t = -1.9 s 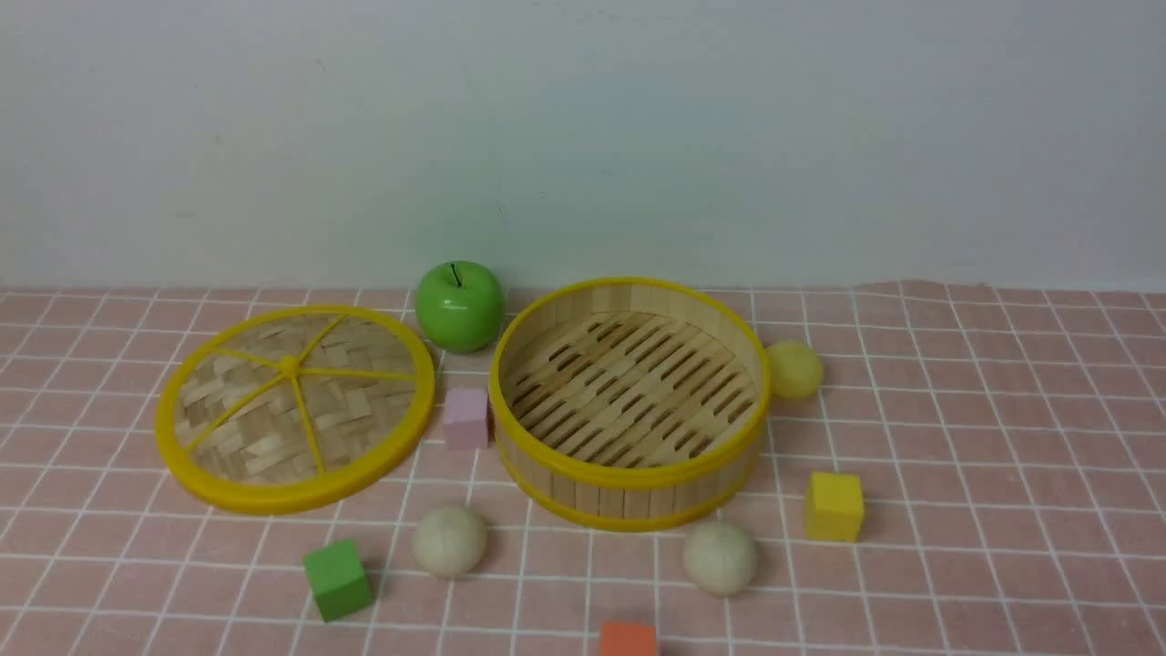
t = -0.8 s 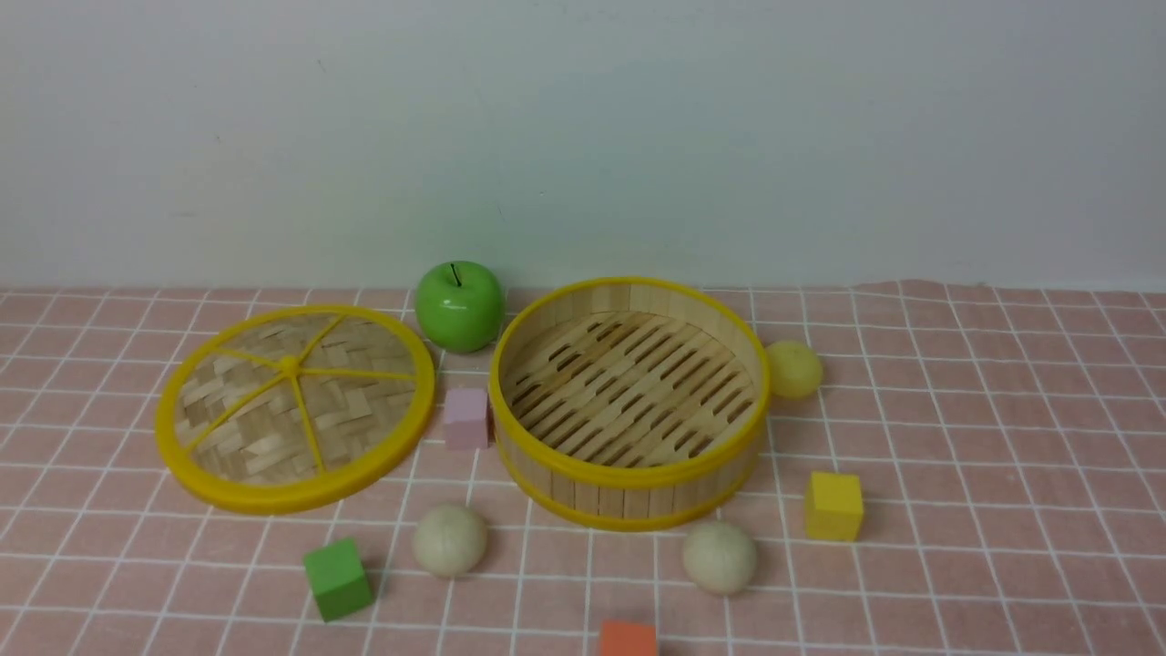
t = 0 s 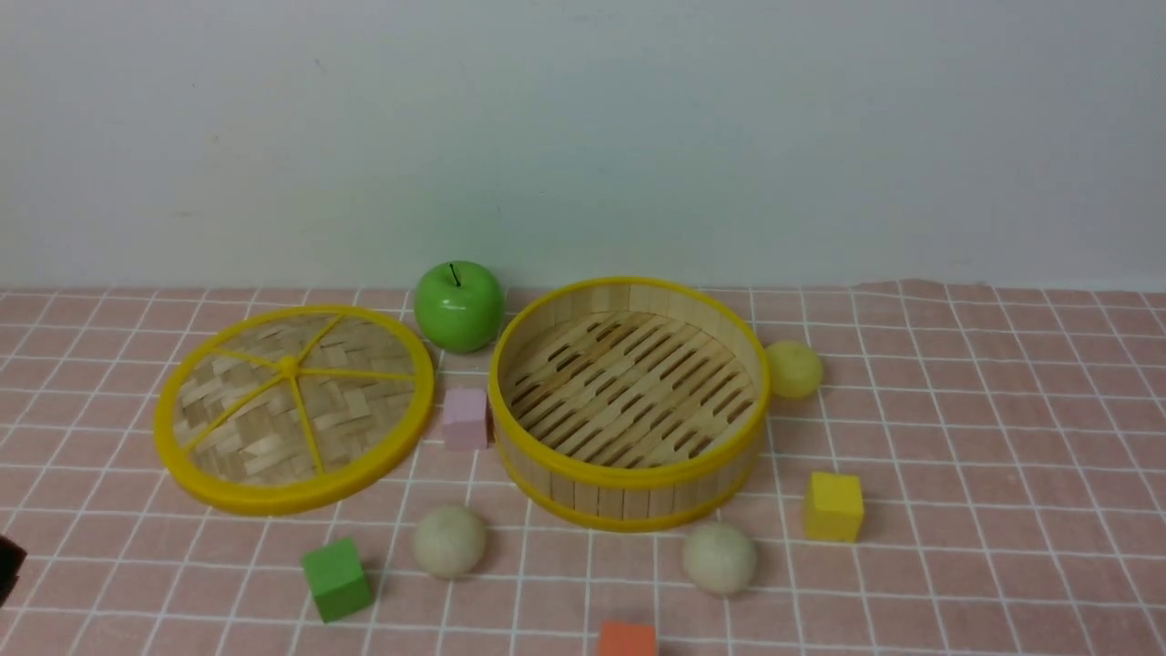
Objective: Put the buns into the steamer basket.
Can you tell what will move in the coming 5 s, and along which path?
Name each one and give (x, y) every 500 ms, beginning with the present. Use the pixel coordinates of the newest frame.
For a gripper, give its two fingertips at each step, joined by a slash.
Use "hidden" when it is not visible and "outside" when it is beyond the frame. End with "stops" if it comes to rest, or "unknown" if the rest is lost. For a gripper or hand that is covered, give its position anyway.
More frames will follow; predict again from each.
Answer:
white bun: (450, 541) (450, 541) (449, 541) (447, 541) (444, 541) (495, 466) (546, 390) stops
robot's left gripper: outside (182, 569)/(227, 556) (401, 514)/(404, 515) (440, 513)/(479, 518) (440, 507)/(468, 512) (487, 413)/(488, 414) (569, 340)/(569, 340) (552, 361)/(568, 369) (491, 218)/(540, 225) (253, 340)/(253, 340) (59, 568)/(59, 568)

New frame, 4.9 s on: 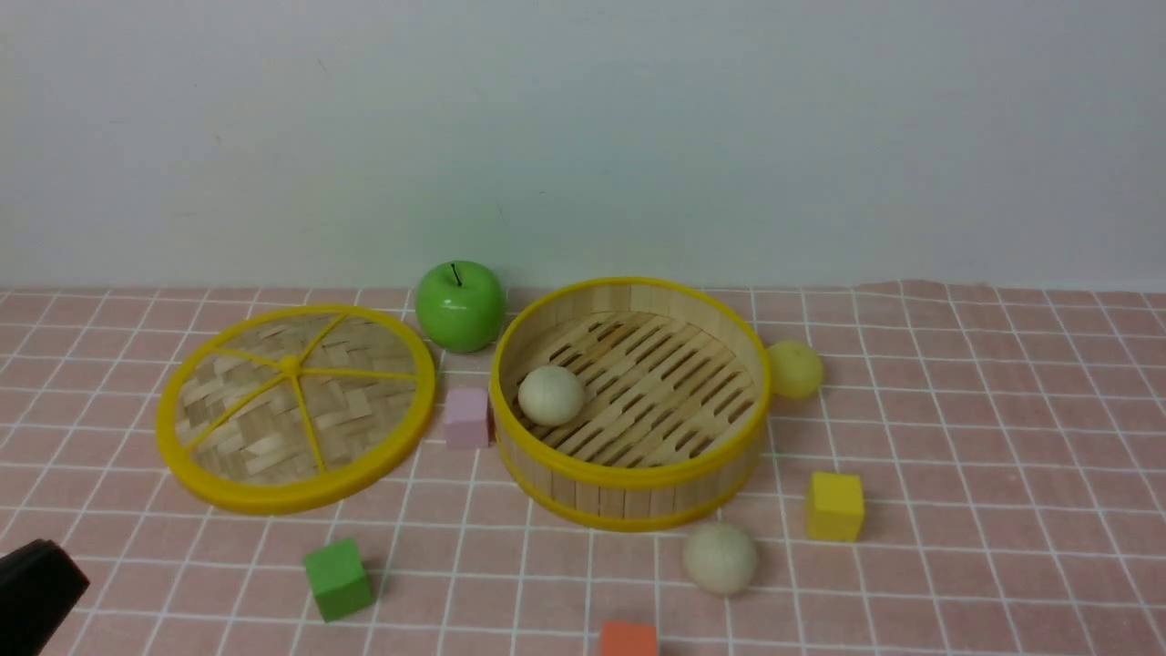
white bun: (720, 558) (720, 558) (720, 558) (720, 558) (721, 559) (726, 561) (731, 563) (686, 480) (649, 415) (641, 424) (634, 430)
robot's left gripper: (66, 555)/(66, 555) (60, 568)/(60, 568) (60, 568)/(60, 568) (60, 568)/(60, 569) (64, 573)/(66, 574) stops
robot's right gripper: outside outside outside (1028, 644)/(1032, 644) (752, 564)/(774, 552) (683, 575)/(722, 552) (710, 571)/(714, 568) (683, 414)/(686, 411) (645, 418)/(650, 413) (612, 403)/(681, 359) (805, 362)/(843, 352)

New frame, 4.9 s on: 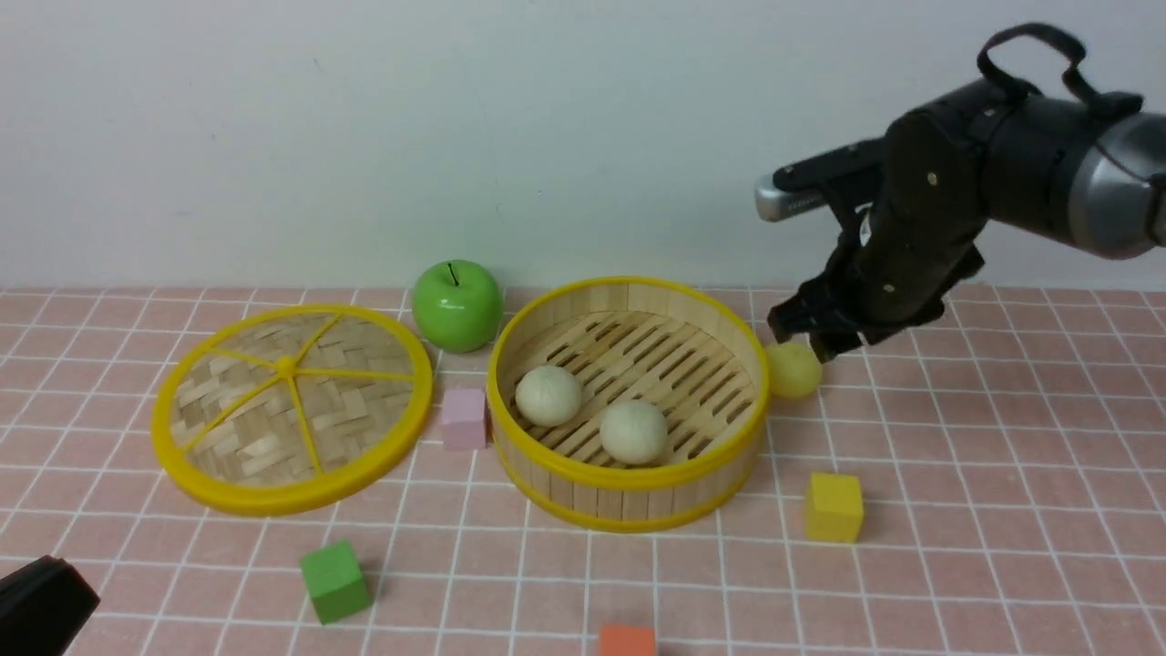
yellow bun: (793, 370) (793, 371) (793, 371) (792, 364) (757, 297) (665, 349) stops
robot's right gripper: (813, 348)/(862, 333) (782, 350)/(818, 348) (772, 353)/(809, 351) (789, 356)/(793, 355) (720, 255)/(722, 255) (641, 341)/(664, 334) (685, 296)/(747, 276) (981, 424)/(982, 424) (1132, 434)/(1133, 434) outside outside

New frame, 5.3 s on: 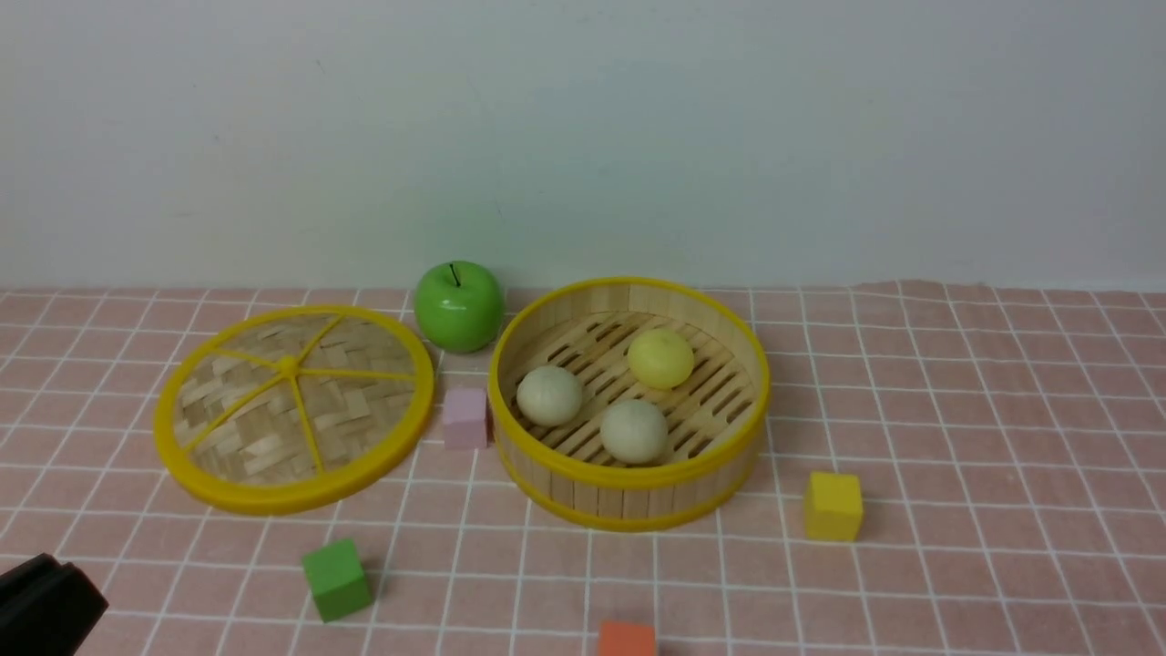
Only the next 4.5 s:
robot's left gripper: (58, 571)/(79, 582) (57, 571)/(81, 583) (31, 546)/(56, 558) outside outside stops

